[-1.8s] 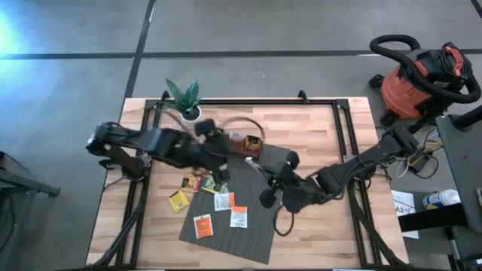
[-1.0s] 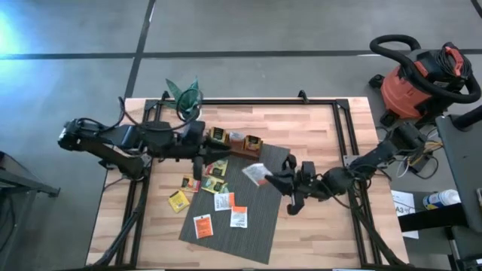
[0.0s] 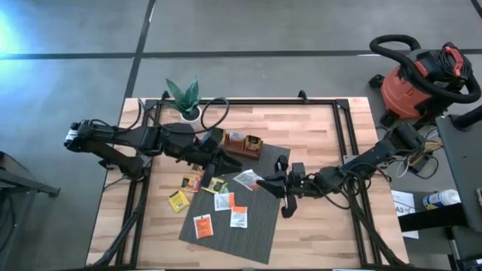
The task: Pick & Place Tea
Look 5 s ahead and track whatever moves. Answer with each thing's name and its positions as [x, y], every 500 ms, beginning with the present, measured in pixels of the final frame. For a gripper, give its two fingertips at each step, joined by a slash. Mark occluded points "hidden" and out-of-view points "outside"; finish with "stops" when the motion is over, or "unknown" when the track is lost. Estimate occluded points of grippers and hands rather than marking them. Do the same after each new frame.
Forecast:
white and orange tea packet: [249, 180] [249, 179] [250, 178] [249, 172] [244, 159] [239, 146] [236, 138] hidden hidden hidden [236, 139]
robot's left gripper: [242, 165]/[242, 169] [240, 170]/[240, 174] [246, 172]/[245, 176] [246, 171]/[246, 171] [232, 155]/[232, 155] [231, 143]/[231, 143] [234, 139]/[234, 139] [233, 141]/[233, 141] [234, 137]/[234, 140] [235, 127]/[235, 130] [232, 139]/[234, 141]
robot's right gripper: [257, 181]/[257, 181] [257, 180]/[257, 180] [257, 179]/[257, 179] [255, 179]/[255, 177] [262, 177]/[264, 170] [271, 172]/[273, 168] [272, 171]/[274, 167] [272, 169]/[275, 165] [273, 169]/[275, 165] [273, 169]/[275, 165] [280, 170]/[283, 167]

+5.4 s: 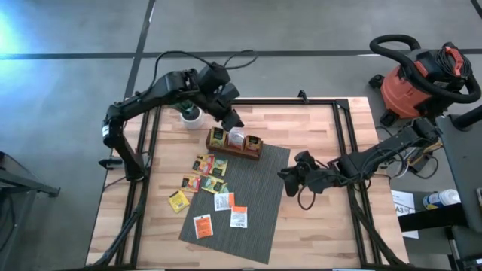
robot's left gripper: [241, 124]/[243, 125] [244, 121]/[246, 123] [244, 121]/[246, 123] [246, 117]/[248, 119] [225, 155]/[225, 159] [212, 181]/[213, 184] [209, 206]/[209, 210] [201, 218]/[202, 221] [196, 225]/[197, 227] stops
robot's right gripper: [278, 174]/[281, 171] [278, 175]/[281, 172] [278, 175]/[281, 171] [278, 174]/[281, 171] [278, 174]/[281, 171] [278, 174]/[281, 171] [279, 185]/[281, 182] [271, 210]/[273, 207] [259, 224]/[261, 221] [241, 224]/[244, 221] [221, 235]/[224, 232]

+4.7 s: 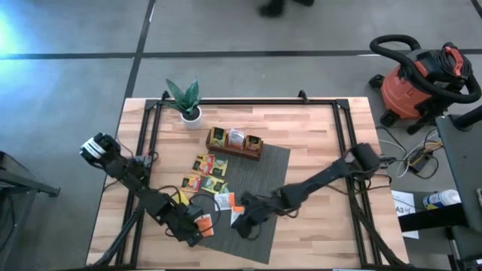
white and orange tea packet: [236, 139] [237, 138] [237, 137] [237, 137] [239, 134] [241, 131] stops
orange tea packet with white border: [203, 226] [207, 222] [208, 222] [210, 221] [214, 219] [216, 218] [220, 204] [224, 180] [227, 161] [224, 157] [221, 156]
white and orange tea packet: [239, 217] [240, 215] [241, 215] [242, 214] [245, 211] [249, 209] stops
white and orange tea packet: [224, 201] [224, 199] [225, 198] [226, 197] [229, 195] hidden hidden hidden [235, 191] stops
gray placemat: [238, 196] [238, 194] [239, 194] [240, 193] [243, 190] [245, 187] stops
wooden tea organizer: [234, 145] [236, 144] [236, 143] [236, 143] [238, 140] [239, 137] stops
yellow and red tea packet: [203, 164] [204, 162] [205, 162] [205, 162] [207, 159] [209, 158] stops
yellow and green tea packet: [218, 167] [220, 166] [220, 165] [221, 165] [223, 162] [225, 160] stops
yellow and green tea packet: [213, 184] [214, 183] [214, 183] [215, 182] [217, 179] [220, 177] stops
robot's left gripper: [198, 231]/[199, 232] [202, 225]/[203, 227] [203, 228]/[204, 229] [200, 223]/[201, 225] [205, 218]/[206, 220] [210, 218]/[211, 219] [211, 216]/[212, 218] [217, 202]/[217, 204] [223, 184]/[224, 188] [221, 171]/[227, 180] [219, 159]/[226, 167]
robot's right gripper: [232, 227]/[234, 224] [216, 233]/[219, 231] [219, 224]/[223, 222] [216, 212]/[219, 209] [222, 211]/[225, 208] [218, 213]/[221, 210] [218, 215]/[220, 213] [228, 190]/[228, 190] [231, 160]/[231, 160] [229, 155]/[230, 155] [227, 154]/[227, 154]

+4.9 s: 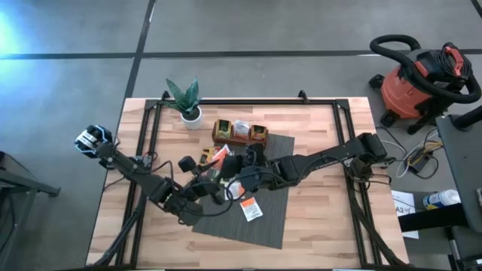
orange tea packet with white border: [221, 156] [217, 155] [215, 157] [215, 160] [218, 161] [223, 169] [230, 177] [235, 178] [237, 181] [238, 179] [241, 166]
robot's left gripper: [219, 160]/[226, 168] [220, 158]/[226, 166] [217, 156]/[224, 163] [219, 158]/[222, 161] [221, 161]/[221, 161] [227, 175]/[227, 176] [234, 177]/[234, 178] [237, 179]/[237, 179] [245, 183]/[245, 183] [245, 182]/[245, 182] [244, 176]/[245, 181]
robot's right gripper: [227, 155]/[227, 155] [222, 153]/[222, 153] [220, 158]/[220, 158] [221, 161]/[221, 161] [222, 157]/[224, 156] [234, 169]/[235, 160] [249, 173]/[249, 165] [246, 178]/[246, 168] [244, 183]/[244, 173] [244, 178]/[244, 176] [246, 167]/[246, 167]

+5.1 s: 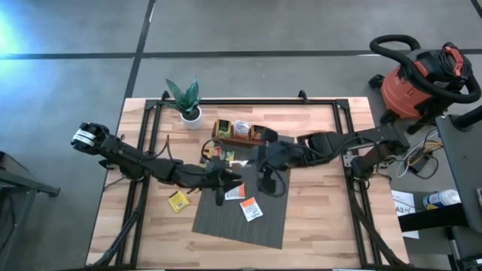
orange tea packet with white border: [241, 163] hidden hidden hidden hidden hidden hidden [242, 128] stops
robot's left gripper: [241, 177]/[243, 182] [220, 163]/[223, 168] [203, 150]/[205, 153] [200, 145]/[203, 148] [200, 144]/[203, 147] [200, 143]/[203, 146] [200, 143]/[203, 146] [200, 145]/[203, 148] [203, 152]/[205, 156] [222, 163]/[223, 168] [236, 183]/[238, 189]
robot's right gripper: [246, 162]/[246, 161] [247, 136]/[247, 136] [239, 126]/[239, 126] [240, 126]/[240, 126] [239, 126]/[239, 125] [238, 124]/[240, 120] [233, 124]/[233, 120] [243, 150]/[243, 147] [270, 186]/[271, 181] [277, 204]/[274, 198] [269, 215]/[266, 210]

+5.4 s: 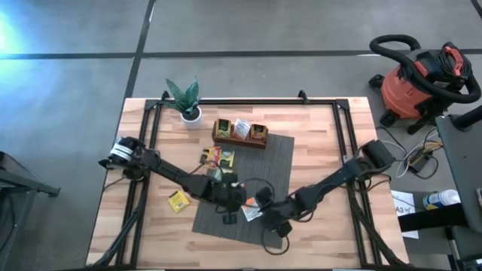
white and orange tea packet: [251, 209] [250, 207] [251, 203] [253, 199] [263, 176] [260, 153] [244, 154] [237, 155] stops
robot's left gripper: [242, 198]/[242, 204] [242, 204]/[241, 210] [242, 210]/[242, 216] [244, 211]/[243, 217] [244, 194]/[246, 201] [239, 175]/[242, 182] [239, 166]/[243, 171] [234, 159]/[239, 163] [233, 155]/[238, 160] [235, 153]/[235, 154] [238, 144]/[238, 144]
robot's right gripper: [261, 218]/[258, 212] [254, 221]/[251, 216] [252, 208]/[251, 204] [254, 207]/[254, 207] [259, 183]/[259, 183] [264, 145]/[264, 145] [243, 151]/[243, 151] [236, 152]/[236, 152] [235, 153]/[235, 153] [238, 153]/[238, 153] [257, 155]/[257, 155]

